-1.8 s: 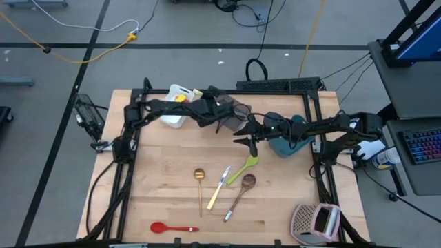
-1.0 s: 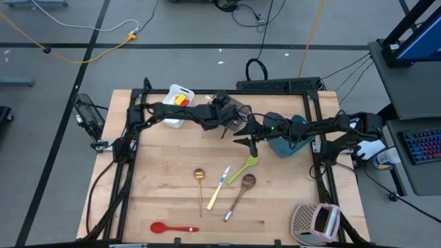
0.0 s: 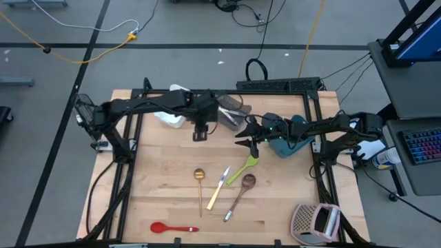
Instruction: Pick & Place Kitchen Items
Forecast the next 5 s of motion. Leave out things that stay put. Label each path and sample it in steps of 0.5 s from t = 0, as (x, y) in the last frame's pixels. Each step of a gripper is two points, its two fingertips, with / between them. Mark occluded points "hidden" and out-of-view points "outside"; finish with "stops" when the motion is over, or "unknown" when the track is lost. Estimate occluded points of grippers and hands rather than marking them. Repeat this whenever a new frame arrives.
yellow-handled knife: (218, 188) (218, 188) (218, 188) (218, 188) (218, 188) (217, 179) (216, 165) (217, 134) (220, 110) (224, 108) (227, 105)
gold spoon: (200, 190) (200, 190) (200, 190) (200, 190) (200, 190) (196, 189) (192, 185) (189, 177) stops
robot's left gripper: (208, 119)/(208, 127) (204, 141)/(205, 148) (213, 167)/(216, 172) (209, 182)/(213, 187) (216, 187)/(219, 192) (211, 179)/(213, 183) (212, 168)/(213, 169) (210, 138)/(210, 139) (216, 106)/(215, 107) (215, 103)/(215, 105) (221, 106)/(220, 107)
robot's right gripper: (235, 141)/(235, 136) (235, 142)/(235, 137) (238, 150)/(237, 144) (239, 159)/(238, 152) stops

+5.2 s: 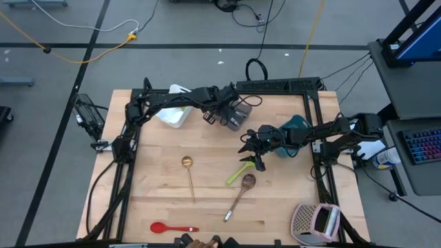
green spoon: (243, 169) (243, 169) (243, 169) (243, 169) (243, 167) (249, 160) (270, 141) (279, 137) (284, 135) (289, 134) (289, 129)
robot's left gripper: (223, 105)/(222, 106) (225, 104)/(222, 112) (217, 95)/(217, 105) (210, 90)/(210, 100) stops
robot's right gripper: (239, 159)/(238, 152) (240, 162)/(238, 155) (243, 173)/(240, 166) (242, 171)/(239, 165) (242, 166)/(241, 165) (246, 160)/(246, 159) (270, 140)/(269, 139) (281, 134)/(280, 133) (284, 130)/(283, 129) (288, 137)/(288, 135) (289, 128)/(289, 126)

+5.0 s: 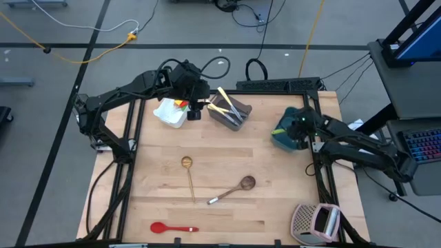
wooden spoon: (234, 189) (234, 189) (234, 189) (234, 189) (234, 189) (234, 189) (234, 189) (233, 189) (232, 186) (248, 177) (270, 156)
robot's left gripper: (209, 92)/(209, 102) (208, 93)/(209, 103) (207, 94)/(208, 104) (199, 111)/(202, 120) (195, 146)/(201, 151) (197, 162)/(203, 168) (202, 166)/(207, 172) (202, 166)/(207, 172) (203, 162)/(208, 168) stops
robot's right gripper: (289, 129)/(289, 127) (291, 125)/(290, 123) (288, 125)/(288, 119) (272, 127)/(273, 120) (257, 140)/(257, 133) (247, 170)/(244, 163) (235, 188)/(231, 180) (231, 193)/(228, 186) (235, 186)/(233, 182) (240, 181)/(239, 180) (268, 156)/(268, 154)

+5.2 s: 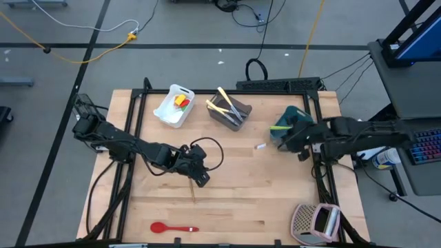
gold spoon: (189, 177) (189, 177) (189, 177) (189, 177) (189, 177) (189, 177) (189, 177) (190, 178) (191, 178) (192, 179) (210, 167)
wooden spoon: (283, 141) (288, 130) (287, 127) (287, 124) (286, 121) stops
robot's left gripper: (204, 161)/(209, 168) (206, 162)/(211, 169) (206, 162)/(211, 169) (206, 162)/(211, 169) (206, 162)/(211, 169) (206, 162)/(211, 169) (190, 157)/(197, 162) (187, 169)/(194, 171) (182, 178)/(190, 180) (187, 178)/(190, 179) (205, 172)/(206, 173)
robot's right gripper: (282, 139)/(282, 138) (286, 129)/(286, 128) (286, 129)/(286, 128) (285, 121)/(285, 119) (285, 121)/(285, 119) (285, 124)/(285, 117) (269, 125)/(270, 118) (260, 132)/(262, 124) (255, 147)/(255, 140) (257, 165)/(256, 159) (262, 180)/(259, 173)

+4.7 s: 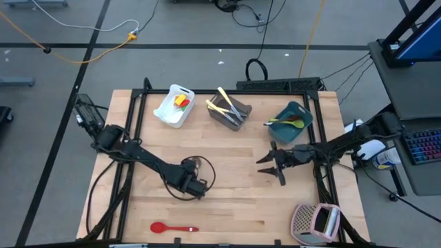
gold spoon: (194, 178) (221, 159) (241, 138) (245, 136) (253, 136) (252, 136) (258, 131) (271, 121) (284, 115) (293, 110) (290, 108)
robot's left gripper: (191, 178)/(191, 178) (219, 163)/(219, 163) (241, 140)/(241, 140) (244, 138)/(244, 138) (253, 138)/(253, 138) (253, 136)/(253, 136) (247, 137)/(247, 138) (243, 134)/(243, 136) stops
robot's right gripper: (257, 169)/(256, 162) (265, 187)/(262, 180) (275, 200)/(271, 193) (261, 158)/(263, 151) (247, 150)/(248, 143) (241, 141)/(241, 139) (250, 139)/(251, 139) (266, 132)/(267, 131) (285, 117)/(285, 116) (307, 131)/(308, 130) (306, 142)/(307, 141)

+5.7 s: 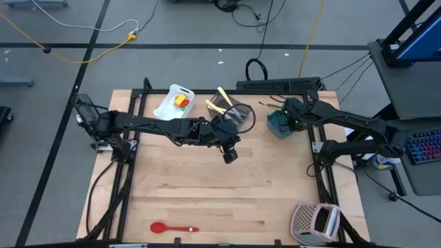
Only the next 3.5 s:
gold spoon: (285, 106) (282, 112) hidden (285, 116) stops
robot's left gripper: (240, 137)/(240, 139) (238, 137)/(239, 139) (219, 161)/(220, 163) (199, 201)/(199, 203) (192, 220)/(191, 222) (190, 220)/(189, 222) (189, 219)/(188, 226) (185, 227)/(183, 236)
robot's right gripper: (293, 126)/(294, 126) (277, 118)/(282, 116) (262, 133)/(264, 129) (247, 145)/(247, 140) (247, 146)/(247, 142) (247, 146)/(247, 142) (247, 146)/(247, 142) (249, 149)/(250, 144)

